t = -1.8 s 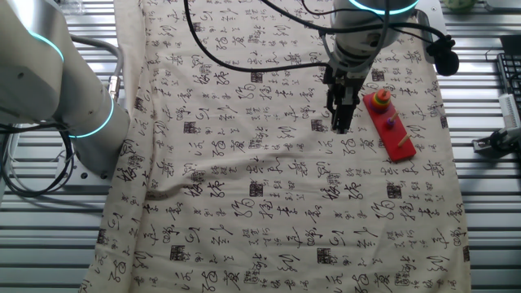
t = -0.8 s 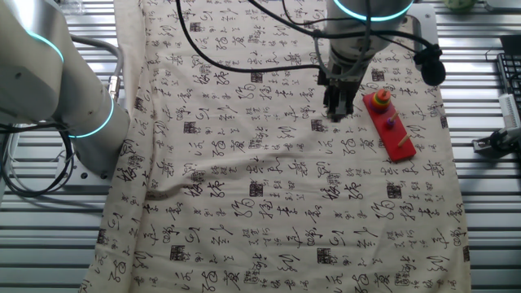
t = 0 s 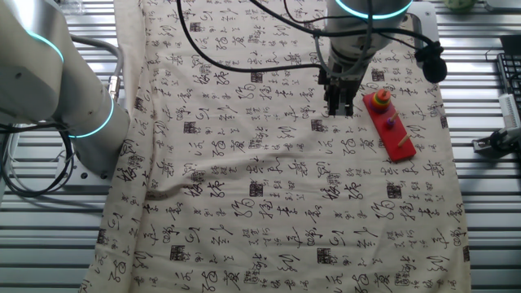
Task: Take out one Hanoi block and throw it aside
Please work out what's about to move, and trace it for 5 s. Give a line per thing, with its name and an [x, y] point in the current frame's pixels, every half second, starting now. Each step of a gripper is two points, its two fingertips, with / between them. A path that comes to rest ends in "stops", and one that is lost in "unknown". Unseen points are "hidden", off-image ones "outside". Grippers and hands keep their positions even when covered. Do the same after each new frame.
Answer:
black robot gripper: [326, 115]/[344, 116] [329, 113]/[347, 115] [332, 112]/[350, 113] [337, 108]/[356, 109] [344, 103]/[362, 103] [349, 98]/[368, 97] [354, 94]/[373, 93] [363, 88]/[381, 86] [366, 88]/[383, 88] [366, 91]/[383, 93] [366, 93]/[383, 96]

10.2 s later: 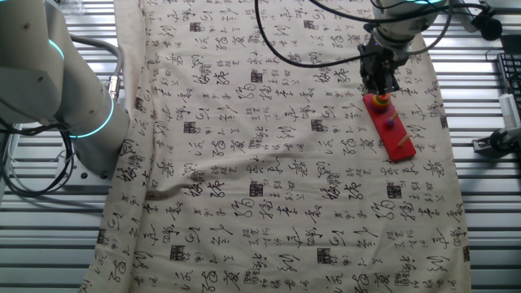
black robot gripper: [367, 90]/[382, 96] [367, 90]/[382, 96] [368, 90]/[382, 96] [372, 88]/[385, 93] [375, 85]/[388, 91] [378, 83]/[390, 89] [381, 81]/[392, 87] [383, 82]/[392, 89] [383, 83]/[392, 90] stops

